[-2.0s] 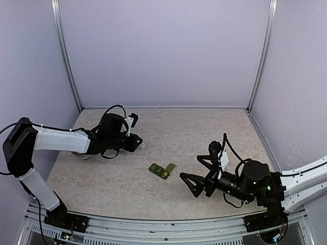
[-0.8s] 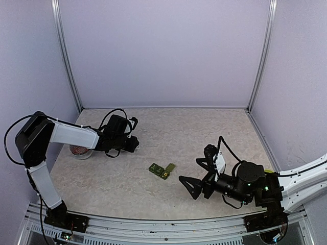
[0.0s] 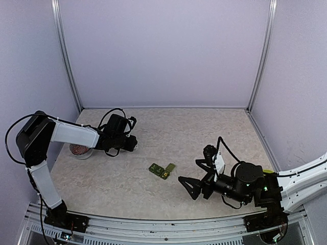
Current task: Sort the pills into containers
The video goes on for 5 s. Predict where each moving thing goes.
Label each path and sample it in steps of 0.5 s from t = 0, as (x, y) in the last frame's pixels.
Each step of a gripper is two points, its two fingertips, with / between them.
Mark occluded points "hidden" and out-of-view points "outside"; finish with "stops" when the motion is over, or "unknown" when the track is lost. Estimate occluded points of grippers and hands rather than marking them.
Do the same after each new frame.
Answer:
robot's left gripper: (131, 142)/(136, 143) (132, 142)/(136, 144) (129, 142)/(139, 144) (127, 132)/(143, 135) (128, 128)/(146, 132) (128, 138)/(144, 145) (129, 146)/(143, 154) (134, 154)/(146, 163) (136, 156)/(148, 164) (143, 154)/(155, 158) (143, 163)/(154, 165)
robot's right gripper: (179, 178)/(196, 162) (179, 178)/(196, 162) (178, 179)/(195, 163) (178, 180)/(194, 164) (178, 179)/(194, 164) (178, 179)/(195, 164) (182, 176)/(199, 162) (191, 169)/(210, 158) (193, 168)/(211, 160) (179, 167)/(196, 158) (176, 163)/(191, 159)

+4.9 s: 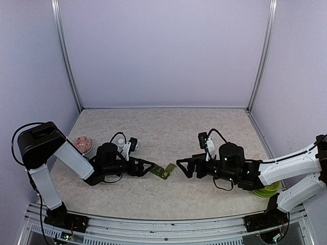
robot's left gripper: (143, 162)/(154, 165) (145, 163)/(156, 166) (150, 165)/(160, 168) (151, 165)/(160, 168) (151, 166)/(159, 168) (151, 167)/(158, 169) (152, 168)/(157, 169) (152, 168)/(157, 168) (154, 167)/(158, 167) stops
robot's right gripper: (177, 162)/(192, 157) (174, 167)/(188, 164) (172, 167)/(185, 165) (172, 169)/(184, 169) (171, 168)/(183, 170) (168, 163)/(180, 167) (167, 166)/(178, 170) (165, 165)/(175, 169) (165, 165)/(175, 168) (164, 162)/(172, 165) (164, 162)/(171, 165)

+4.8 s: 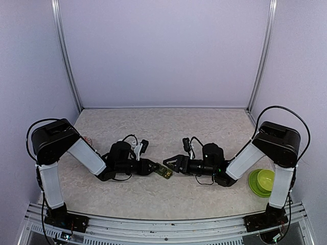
robot's right gripper: (164, 162)/(171, 165) (163, 164)/(171, 166) (161, 166)/(169, 168) (158, 168)/(166, 169) (156, 170)/(165, 170) (155, 172)/(164, 172) (154, 173)/(163, 173) (154, 174)/(163, 173) (153, 176)/(162, 176) (154, 176)/(163, 175) (154, 169)/(169, 162)

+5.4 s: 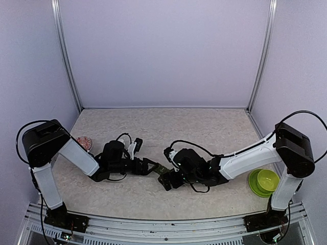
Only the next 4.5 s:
green pill organizer: (162, 171) (162, 170) (163, 169) (167, 162) (168, 155) (166, 153) (164, 151) stops
robot's left gripper: (146, 164)/(158, 165) (138, 159)/(150, 161) (135, 156)/(147, 158) (134, 156)/(147, 157) (134, 156)/(147, 157) (134, 156)/(146, 157) (134, 156)/(146, 157) (131, 151)/(144, 153) (105, 128)/(122, 128) (72, 126)/(89, 124)
robot's right gripper: (159, 180)/(176, 170) (159, 178)/(177, 169) (162, 175)/(180, 166) (168, 168)/(186, 159) (171, 160)/(189, 152) (165, 159)/(182, 150) (162, 156)/(178, 147) (181, 156)/(199, 146) (218, 142)/(238, 137) (242, 136)/(262, 135)

